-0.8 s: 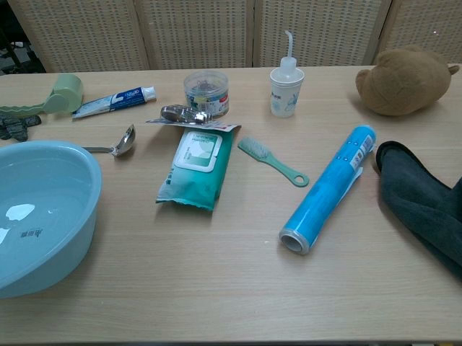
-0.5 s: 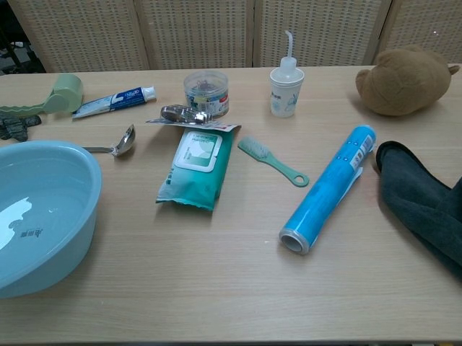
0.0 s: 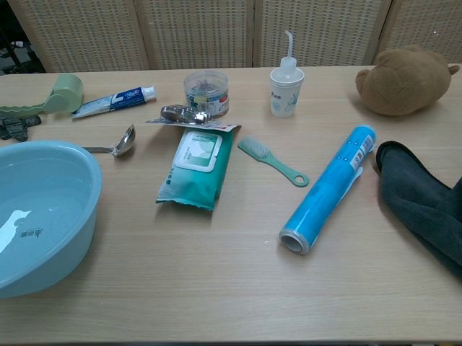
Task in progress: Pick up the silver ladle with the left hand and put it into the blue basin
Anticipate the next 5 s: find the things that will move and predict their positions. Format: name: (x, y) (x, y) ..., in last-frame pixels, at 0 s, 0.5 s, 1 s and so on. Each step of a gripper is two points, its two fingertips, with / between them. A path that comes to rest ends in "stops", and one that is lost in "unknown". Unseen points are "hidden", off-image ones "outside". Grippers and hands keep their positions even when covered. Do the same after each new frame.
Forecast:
silver ladle: (85, 148) (85, 148) (85, 148) (85, 148) (85, 148) (85, 148) (85, 148) (86, 147) (86, 131) (74, 94) (41, 104)
left gripper: outside outside (20, 115)/(21, 130) (29, 124)/(29, 137) (36, 132)/(32, 145) (40, 136)/(30, 151) (44, 141)/(33, 154) (45, 142)/(35, 151) (45, 123)/(34, 129) (43, 102)/(31, 107) outside

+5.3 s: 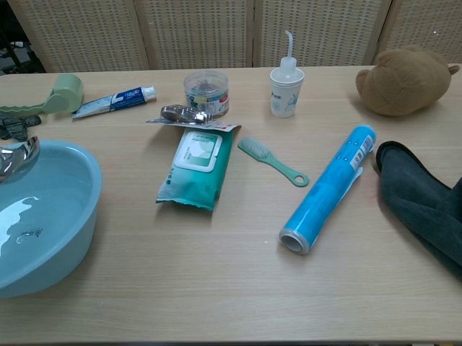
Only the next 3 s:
silver ladle: (13, 160) (14, 224) (17, 242) (29, 220) (38, 195) (25, 180) (9, 175)

